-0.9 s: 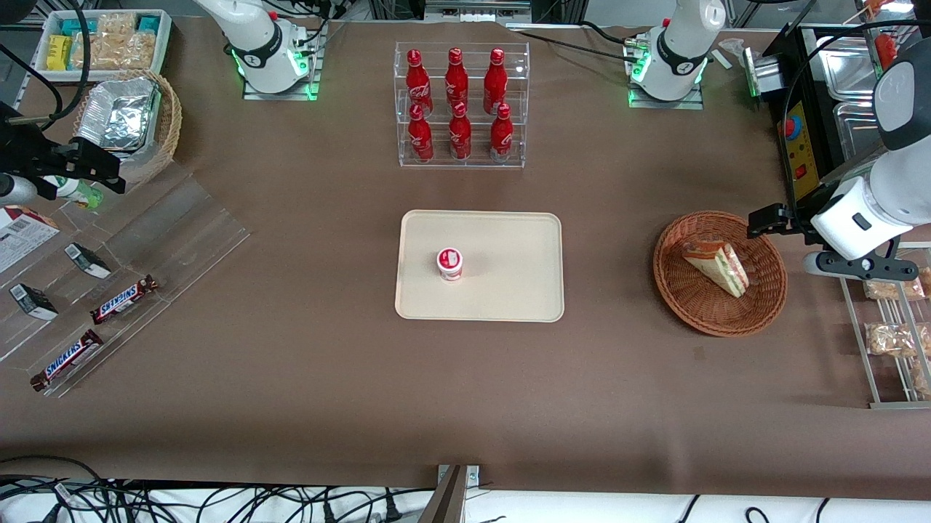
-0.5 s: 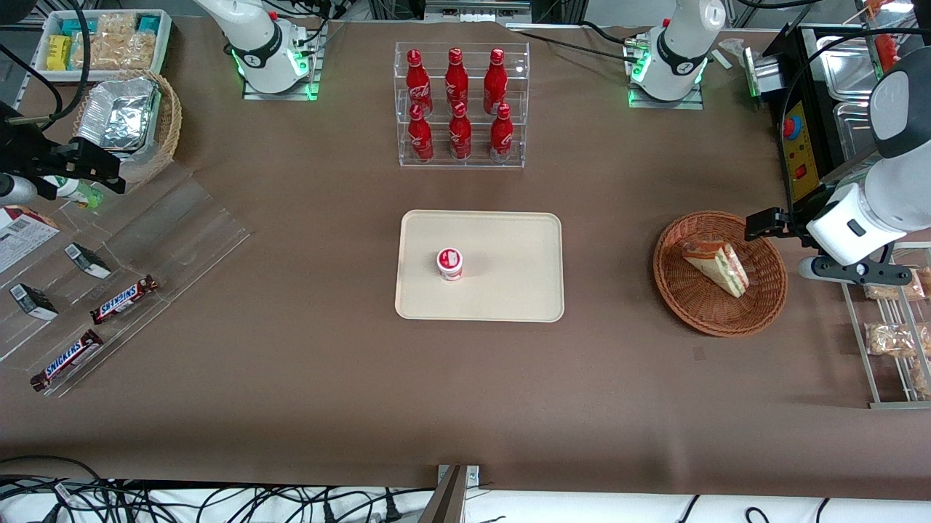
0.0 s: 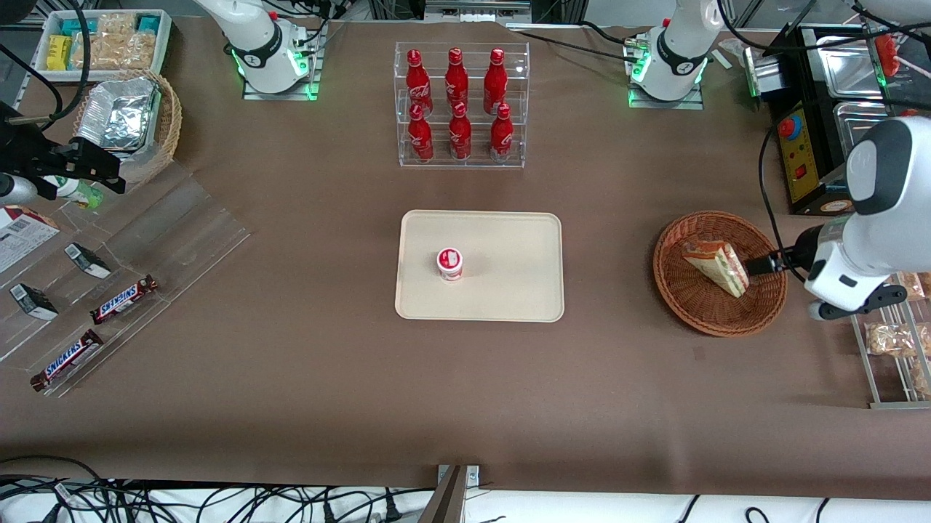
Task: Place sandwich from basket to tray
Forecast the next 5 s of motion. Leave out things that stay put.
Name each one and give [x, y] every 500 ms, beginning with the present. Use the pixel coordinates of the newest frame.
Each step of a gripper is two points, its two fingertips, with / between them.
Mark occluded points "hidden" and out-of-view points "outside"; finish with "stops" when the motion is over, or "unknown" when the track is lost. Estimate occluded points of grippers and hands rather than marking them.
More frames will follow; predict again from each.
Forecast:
wrapped triangular sandwich: [717, 267] [717, 267] [717, 267] [717, 267] [717, 267] [717, 267] [720, 264] [687, 260] [625, 260] [567, 263] [534, 266]
gripper: [750, 267]/[797, 253] [751, 300]/[781, 267] [727, 292]/[754, 262] [712, 278]/[735, 247] [708, 274]/[730, 244] [713, 267]/[722, 254] [717, 259]/[727, 248] [695, 255]/[708, 244] [616, 244]/[632, 237] [541, 248]/[557, 243] [524, 253]/[539, 250]

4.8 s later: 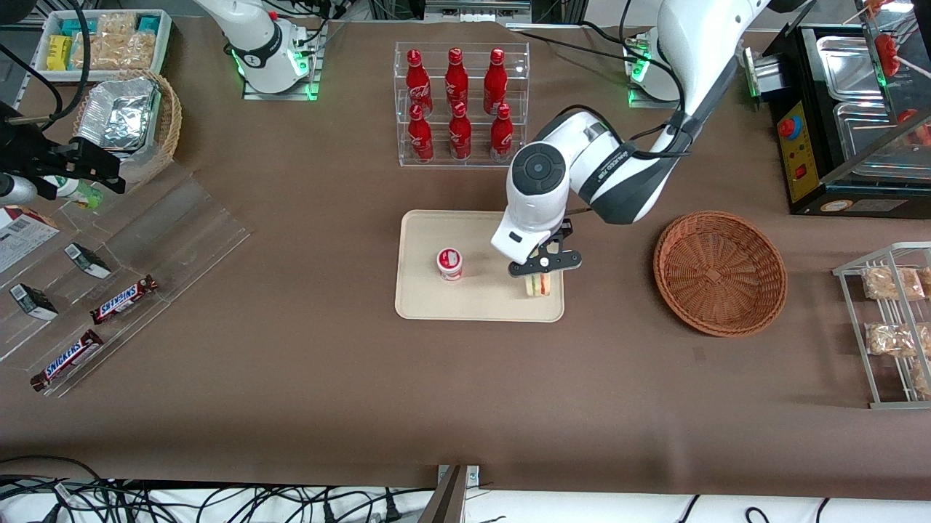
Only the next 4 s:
wrapped triangular sandwich: [537, 264] [527, 271] [521, 273] stops
gripper: [526, 249]/[542, 246] [517, 261]/[532, 258] [510, 259]/[525, 257] [512, 262]/[528, 260] [502, 265]/[538, 259] [524, 276]/[566, 266] [579, 280]/[625, 266] [626, 274]/[676, 266] [708, 271]/[763, 270]

